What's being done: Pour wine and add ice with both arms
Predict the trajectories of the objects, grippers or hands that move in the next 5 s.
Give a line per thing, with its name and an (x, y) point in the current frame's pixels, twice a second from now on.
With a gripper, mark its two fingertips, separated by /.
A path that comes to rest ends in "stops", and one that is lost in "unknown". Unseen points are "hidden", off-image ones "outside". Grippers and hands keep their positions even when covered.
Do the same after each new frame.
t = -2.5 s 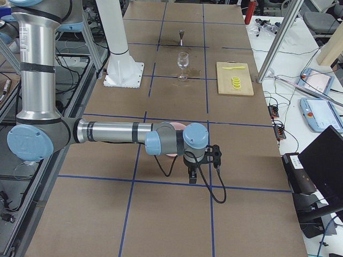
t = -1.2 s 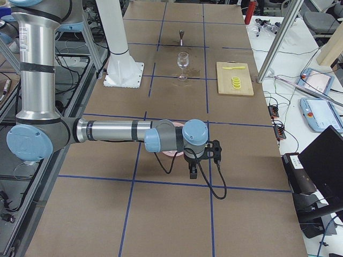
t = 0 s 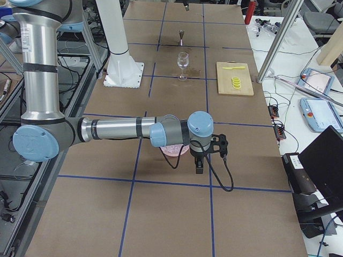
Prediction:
robot's left gripper: (187, 7)/(187, 11) (179, 16)/(181, 20) (171, 24)/(173, 28) (169, 27)/(171, 32) (172, 32)/(173, 38) (173, 35)/(174, 41) (175, 35)/(176, 41) (181, 35)/(182, 41) stops

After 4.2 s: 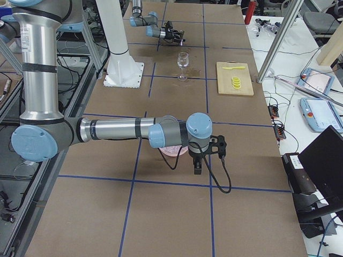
steel jigger: (182, 37) (182, 37) (182, 37) (182, 37) (182, 36) (182, 36) (183, 34) (186, 32) stops
robot's left gripper: (182, 35)/(184, 41) (182, 36)/(184, 42) (182, 37)/(184, 42) (182, 37)/(184, 42) (183, 38)/(184, 40) (184, 37)/(184, 38) (184, 36)/(185, 37) (188, 33)/(189, 35) (191, 33)/(191, 34) (192, 34)/(192, 35) (191, 38)/(191, 39)
robot's right gripper: (197, 151)/(197, 170) (197, 152)/(197, 171) (196, 152)/(197, 171) (196, 152)/(197, 171) (196, 152)/(197, 171) (197, 151)/(197, 170) (198, 149)/(198, 168) (198, 148)/(198, 166) (199, 147)/(199, 166) (199, 140)/(199, 158) (195, 128)/(194, 145)

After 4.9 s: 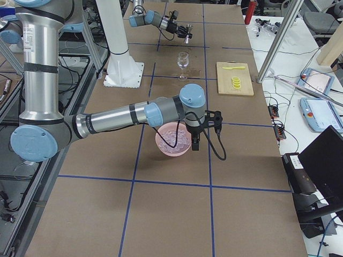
steel jigger: (188, 34) (188, 35) (187, 36) (187, 37) (186, 39) stops
robot's left gripper: (191, 36)/(191, 38) (191, 39)/(190, 41) (191, 39)/(190, 40) (191, 40)/(190, 42) (190, 42)/(189, 45) (190, 45)/(188, 47) (190, 45)/(189, 47) (191, 43)/(189, 46) (191, 41)/(190, 44) (192, 39)/(191, 41) (193, 38)/(192, 40)
robot's right gripper: (197, 131)/(196, 148) (189, 121)/(188, 137) (187, 118)/(185, 134) (186, 117)/(184, 133) stops

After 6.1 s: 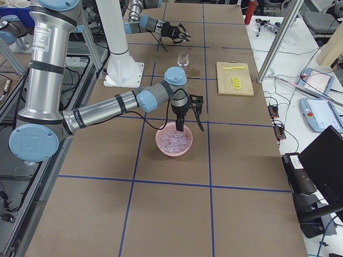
steel jigger: (184, 36) (185, 34) (186, 31) stops
clear ice cube: (174, 141) (174, 141) (174, 141) (174, 141) (174, 141) (174, 141) (174, 141) (174, 141) (174, 141) (175, 139) (177, 132)
robot's left gripper: (190, 38)/(189, 41) (191, 34)/(190, 37) (191, 32)/(191, 34) stops
robot's right gripper: (184, 116)/(182, 131) (181, 120)/(179, 134) (179, 124)/(178, 138) (176, 126)/(175, 139) (175, 130)/(175, 142) (174, 131)/(174, 144) (174, 133)/(175, 144) (174, 135)/(175, 144) (173, 136)/(174, 144) (173, 137)/(173, 140) (176, 130)/(177, 133)

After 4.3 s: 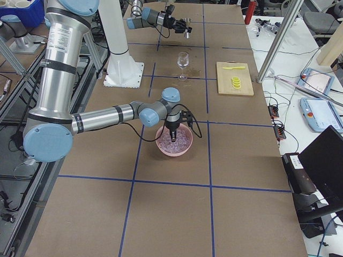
clear ice cube: (174, 141) (176, 135) (178, 128) (180, 119) (183, 106) (188, 88) (187, 80) (186, 71) (187, 66) (188, 60) (188, 58)
robot's left gripper: (191, 30)/(190, 32) (191, 30)/(190, 32) (191, 31)/(190, 33) (190, 29)/(189, 30) (188, 31)/(187, 32) (186, 35)/(186, 36) (187, 35)/(187, 36) (187, 31)/(187, 32) (187, 32)/(187, 33) (186, 33)/(186, 34) (184, 36)/(184, 37)
robot's right gripper: (173, 138)/(173, 141) (175, 133)/(175, 136) (179, 125)/(179, 128) (181, 117)/(181, 121) (184, 105)/(184, 108) (189, 86)/(188, 89) (188, 74)/(188, 77) (187, 69)/(187, 71) (188, 62)/(187, 65) (190, 56)/(190, 59) (191, 54)/(190, 57)

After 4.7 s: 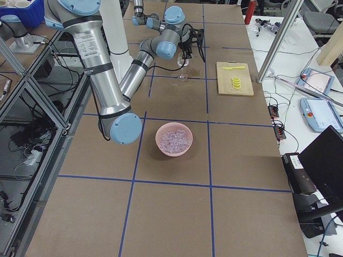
clear ice cube: (189, 58) (188, 58) (187, 57) (185, 57) (184, 57) (184, 56) (184, 56) (183, 61) stops
robot's left gripper: (185, 34)/(185, 35) (183, 36)/(183, 38) (182, 37)/(182, 39) (182, 38)/(182, 39) (182, 38)/(182, 39) (182, 36)/(181, 40) (181, 35)/(180, 40) (180, 35)/(179, 41) (178, 35)/(177, 41) (174, 34)/(173, 40) (171, 35)/(169, 40)
robot's right gripper: (190, 55)/(190, 58) (190, 54)/(190, 57) (190, 53)/(189, 56) (188, 53)/(188, 56) (187, 52)/(187, 55) (187, 51)/(186, 54) (187, 51)/(187, 54) (188, 51)/(188, 54) (190, 50)/(189, 53) stops

